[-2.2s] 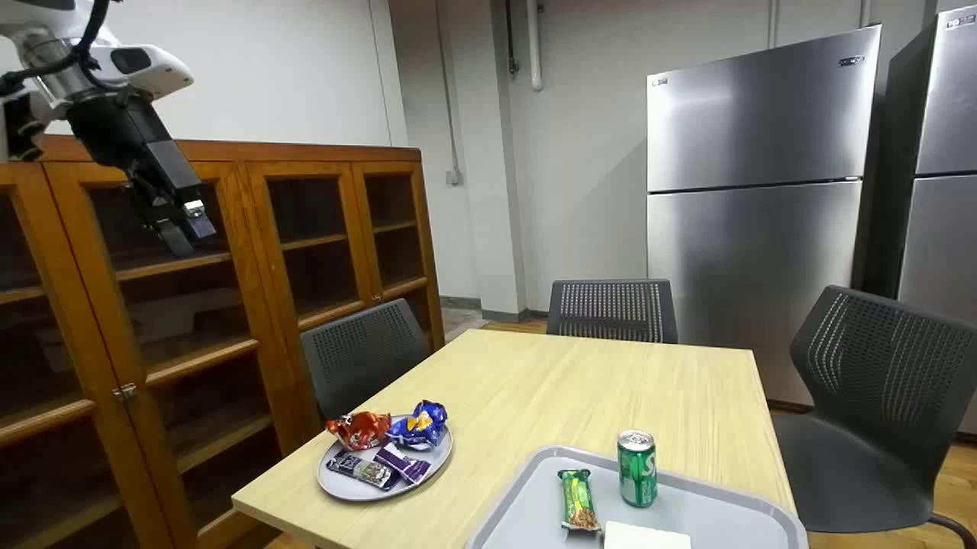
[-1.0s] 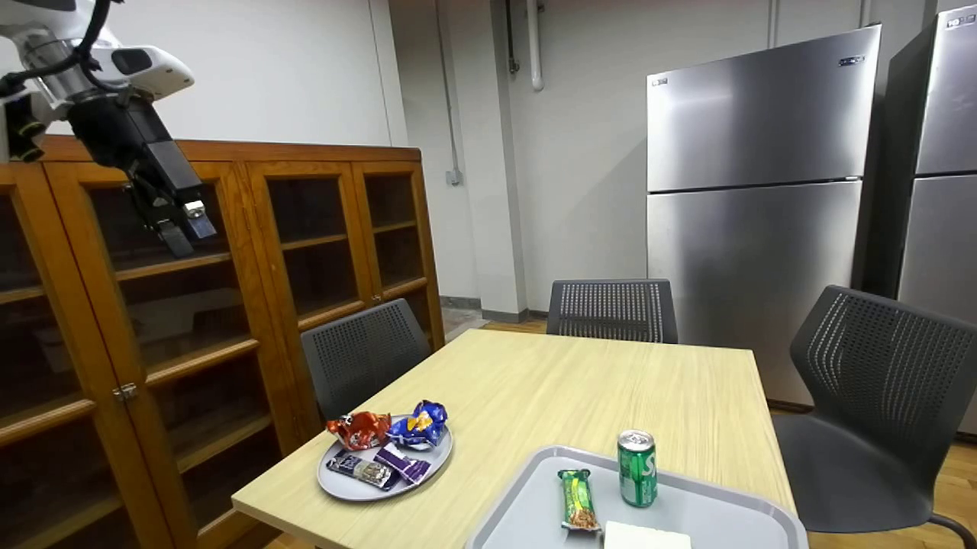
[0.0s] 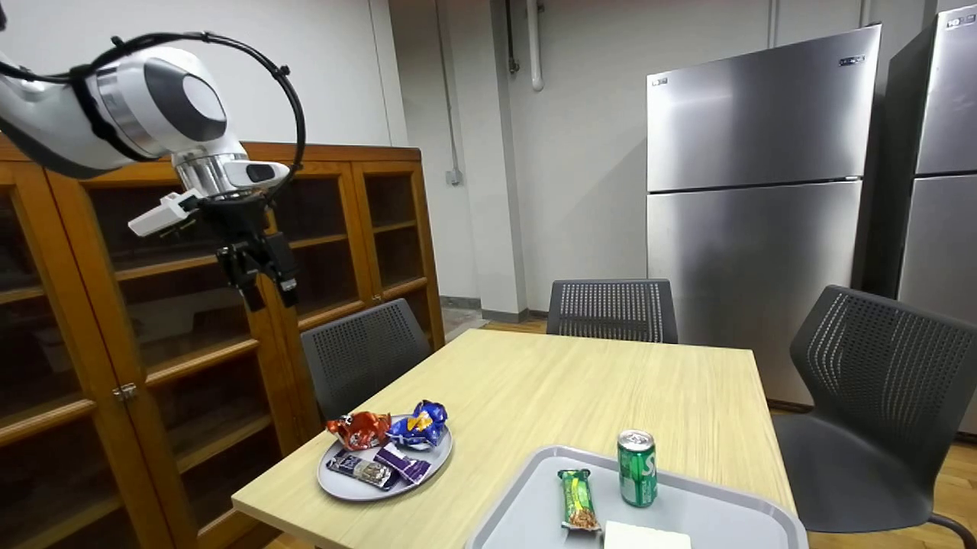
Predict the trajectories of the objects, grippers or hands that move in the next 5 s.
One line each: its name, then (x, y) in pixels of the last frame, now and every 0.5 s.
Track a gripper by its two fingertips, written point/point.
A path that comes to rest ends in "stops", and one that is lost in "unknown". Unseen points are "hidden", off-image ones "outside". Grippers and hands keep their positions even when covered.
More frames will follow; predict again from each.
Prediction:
gripper: (296, 302)/(262, 307) (303, 325)/(272, 326) (313, 342)/(289, 339) (316, 345)/(292, 341) (316, 345)/(292, 341) (317, 346)/(294, 341) (343, 354)/(319, 347) (357, 368)/(335, 359) (365, 379)/(348, 367) (366, 381)/(349, 369) (367, 401)/(352, 388)

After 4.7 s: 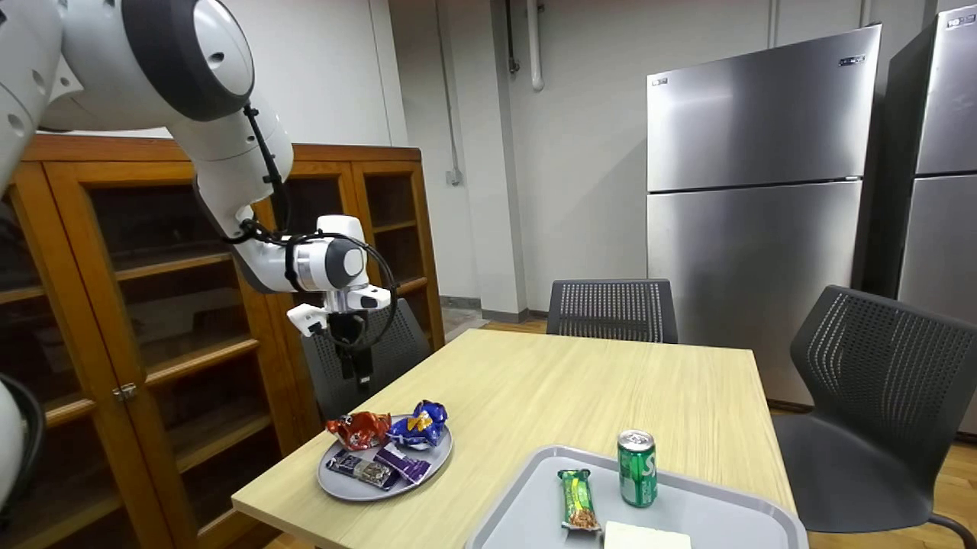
red crumpled snack bag: (359, 430) (359, 430) (359, 430) (359, 430) (359, 430) (358, 430) (356, 424) (357, 411) (361, 398) stops
gripper: (367, 389)/(350, 376) (366, 406)/(351, 392) (363, 414)/(350, 400) (364, 422)/(351, 407) (365, 424)/(353, 409) (360, 423)/(356, 418) (357, 415)/(357, 415) (357, 399)/(356, 399) (359, 387)/(359, 387) (365, 385)/(365, 385) (367, 391)/(366, 390)

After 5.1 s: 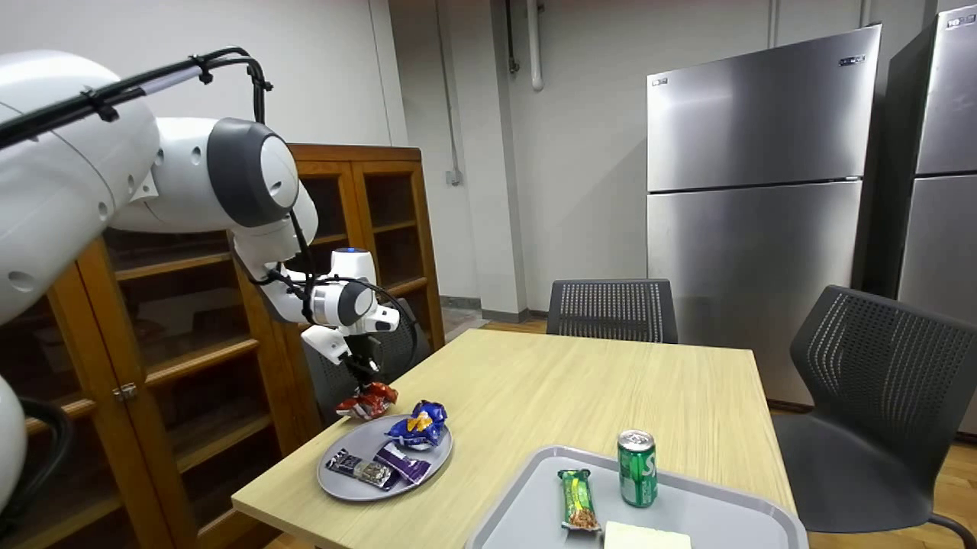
gripper: (367, 391)/(366, 391) (368, 395)/(355, 387) (372, 387)/(349, 376) (398, 376)/(372, 368) (426, 382)/(399, 377) (426, 383)/(399, 378) (427, 388)/(400, 383) (433, 398)/(406, 393) (438, 408)/(411, 402) (445, 405)/(414, 402) (451, 406)/(415, 405)

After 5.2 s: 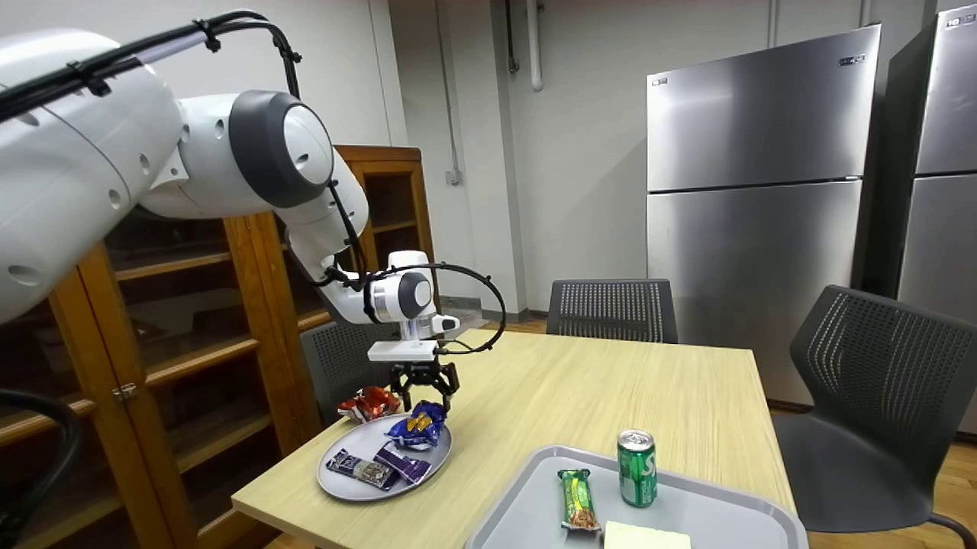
blue crumpled snack bag: (418, 425) (418, 425) (418, 425) (418, 425) (418, 425) (418, 425) (419, 425) (424, 415) (437, 400) (463, 394) (480, 397)
gripper: (448, 409)/(411, 409) (443, 403)/(406, 405) (444, 400)/(406, 403) (444, 400)/(406, 403) (444, 402)/(406, 405) (440, 407)/(409, 409) (429, 415)/(419, 415) (423, 411)/(422, 411) (438, 389)/(437, 389) (467, 381)/(466, 381) (482, 386)/(482, 386)

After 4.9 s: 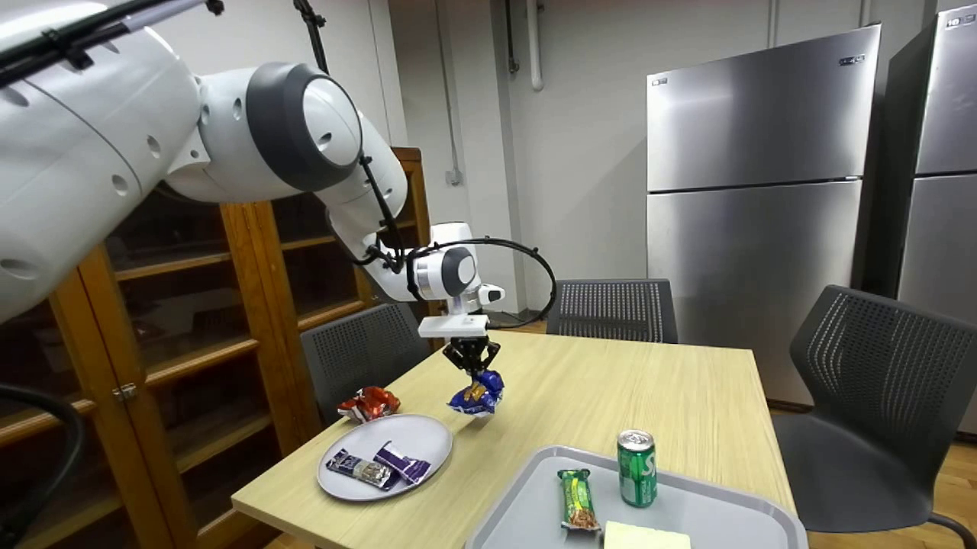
blue crumpled snack bag: (478, 395) (487, 403) (492, 412) stops
gripper: (479, 384)/(479, 384) (489, 392)/(487, 392) (495, 387)/(472, 388) (482, 374)/(446, 375) (467, 374)/(430, 375) (467, 375)/(429, 376) (467, 376)/(429, 377) (464, 383)/(432, 379) (437, 402)/(416, 389) (422, 419)/(407, 402) (420, 427)/(406, 409)

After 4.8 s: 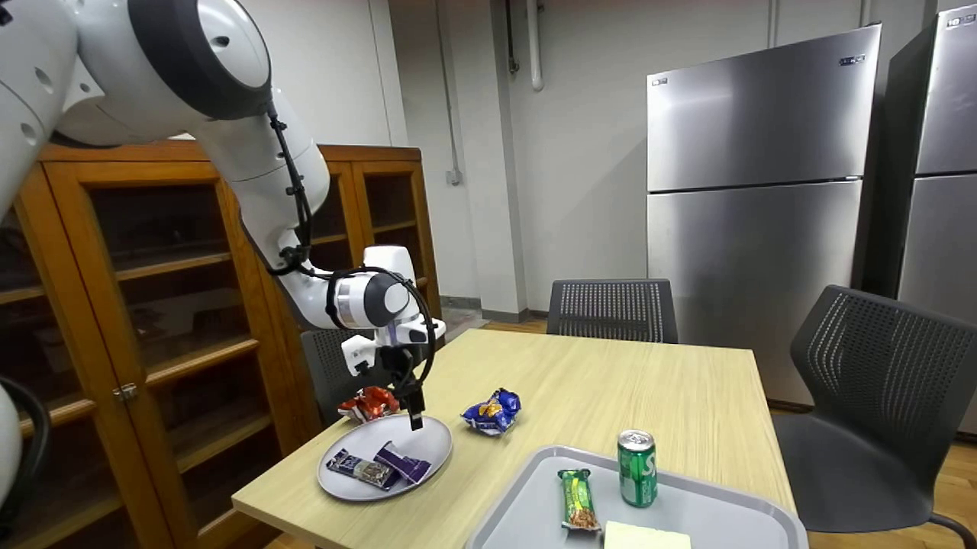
gripper: (419, 425)/(406, 408) (420, 427)/(407, 409) (418, 429)/(406, 411) (404, 442)/(398, 422) (397, 450)/(395, 427) (400, 457)/(401, 431) (398, 467)/(405, 440) (399, 475)/(407, 447) (400, 478)/(408, 449) (402, 478)/(408, 452) (406, 472)/(408, 462)

